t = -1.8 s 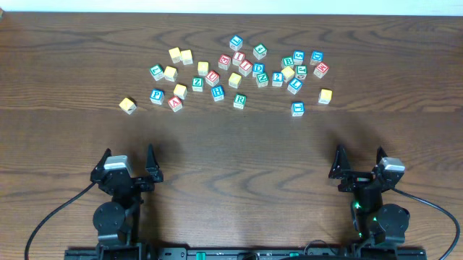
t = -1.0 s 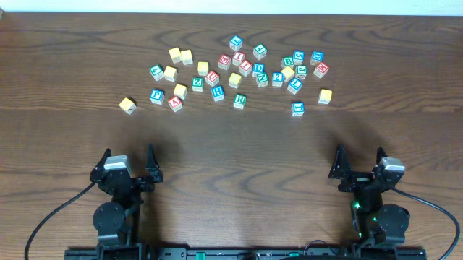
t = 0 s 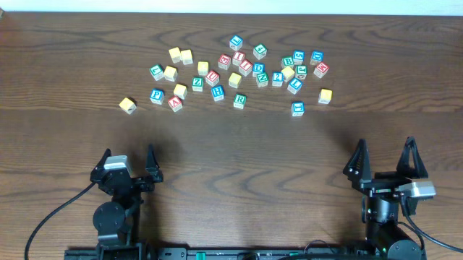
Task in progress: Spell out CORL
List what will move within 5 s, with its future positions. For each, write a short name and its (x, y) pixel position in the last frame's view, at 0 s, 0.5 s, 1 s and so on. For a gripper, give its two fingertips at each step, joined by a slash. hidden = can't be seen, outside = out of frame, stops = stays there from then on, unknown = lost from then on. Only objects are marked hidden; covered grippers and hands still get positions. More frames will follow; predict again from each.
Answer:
robot's left gripper: (112, 150)/(150, 146) (112, 150)/(150, 146) (101, 141)/(143, 137) (116, 111)/(158, 116) (123, 93)/(161, 93) (147, 104)/(178, 100) (147, 104)/(178, 100) (145, 105)/(177, 100) (120, 109)/(153, 95) (143, 90)/(176, 84) (162, 91)/(187, 93)
robot's right gripper: (364, 139)/(408, 137) (358, 122)/(406, 119) (334, 107)/(375, 98) (327, 112)/(365, 104) (321, 125)/(356, 119) (316, 126)/(346, 128) (316, 125)/(345, 129) (316, 125)/(345, 129) (316, 123)/(345, 128) stops

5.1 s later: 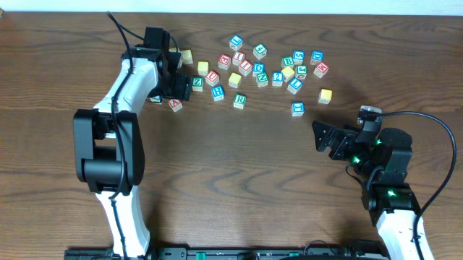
yellow letter C block: hidden (180, 91) hidden hidden hidden hidden (203, 116) hidden hidden hidden hidden
robot's left gripper: (163, 92)/(187, 94) (165, 84)/(186, 87) (169, 87)/(187, 90) (172, 92)/(186, 94) (174, 92)/(184, 93) (173, 92)/(181, 92) (183, 101)/(192, 99) (218, 118)/(227, 118) (229, 132)/(237, 133) (224, 136)/(232, 136) (223, 136)/(233, 136)
robot's right gripper: (315, 122)/(342, 125) (314, 122)/(342, 126) (314, 122)/(342, 126) (314, 122)/(342, 126) (314, 122)/(342, 126) (314, 126)/(341, 130) (314, 126)/(341, 130) (314, 126)/(342, 130) (313, 130)/(341, 134) stops

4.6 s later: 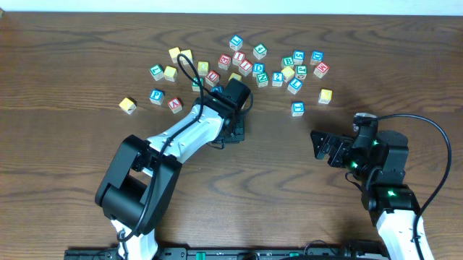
robot's left gripper: (224, 136)/(232, 136) (222, 136)/(234, 136) (223, 137)/(233, 137) (218, 140)/(227, 140) (212, 140)/(232, 140) (154, 97)/(178, 87) (89, 119)/(120, 93) (94, 137)/(126, 112) (95, 140)/(127, 115) stops
robot's right gripper: (313, 132)/(341, 136) (313, 131)/(342, 136) (313, 131)/(342, 136) (314, 131)/(342, 136) (314, 131)/(342, 136) (312, 132)/(340, 136) (310, 77)/(345, 72) (229, 67)/(260, 57) (193, 56)/(224, 50) (220, 67)/(242, 72) (226, 75)/(244, 80)

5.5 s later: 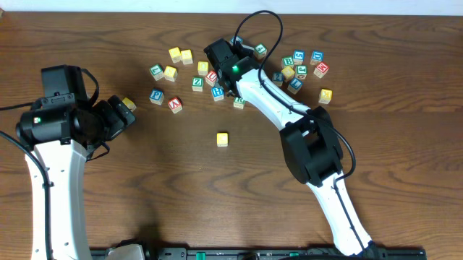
yellow letter O block: hidden hidden (240, 81) (238, 123) (237, 142) stops
robot's left gripper: (95, 143)/(127, 117) (95, 143)/(127, 117) (95, 142)/(127, 117) (95, 142)/(127, 117) (95, 142)/(127, 117) (97, 143)/(128, 118) (111, 139)/(144, 117) (111, 138)/(144, 117) (112, 141)/(144, 119) (144, 133)/(179, 122) (189, 133)/(220, 138)
robot's right gripper: (229, 78)/(244, 82) (237, 77)/(244, 79) (238, 78)/(247, 78) (228, 137)/(235, 137) (234, 138)/(242, 138) (231, 132)/(242, 132) (231, 140)/(245, 139) (233, 141)/(242, 140) (227, 136)/(252, 135) (249, 76)/(286, 75) (310, 63)/(348, 64)

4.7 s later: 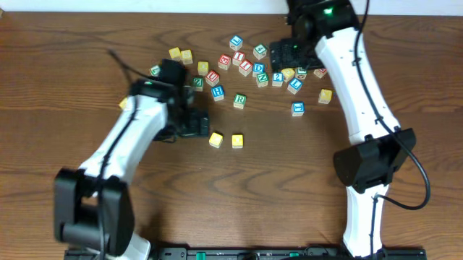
robot's left gripper: (171, 135)/(205, 132) (193, 131)/(222, 138) (199, 134)/(222, 141) (206, 137)/(225, 143) (206, 137)/(223, 142) (206, 138)/(222, 142) (208, 140)/(220, 144) (209, 147)/(220, 146) (212, 151)/(223, 151) (209, 147)/(225, 145) (210, 145)/(219, 144)
robot's right gripper: (278, 66)/(315, 64) (314, 63)/(352, 65) stops

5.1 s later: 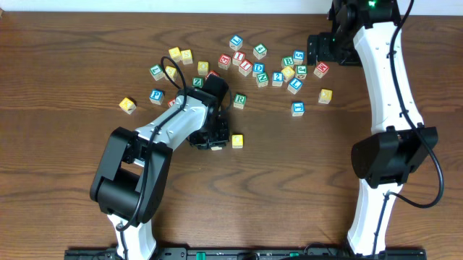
robot's left gripper: (212, 146)/(221, 145) (217, 146)/(226, 146) (214, 143)/(225, 144) (208, 143)/(230, 145) (208, 139)/(229, 141) (205, 111)/(228, 112) (91, 108)/(120, 81) (89, 118)/(118, 91) (127, 109)/(159, 90) (139, 110)/(173, 94) (130, 98)/(163, 80)
robot's right gripper: (312, 61)/(349, 62) (310, 61)/(347, 62) (308, 64)/(345, 65) (308, 64)/(345, 65) (307, 64)/(344, 65) (305, 64)/(341, 65) (294, 49)/(328, 53) (314, 44)/(348, 53) (322, 45)/(357, 56) (297, 40)/(331, 47) (284, 36)/(318, 43)

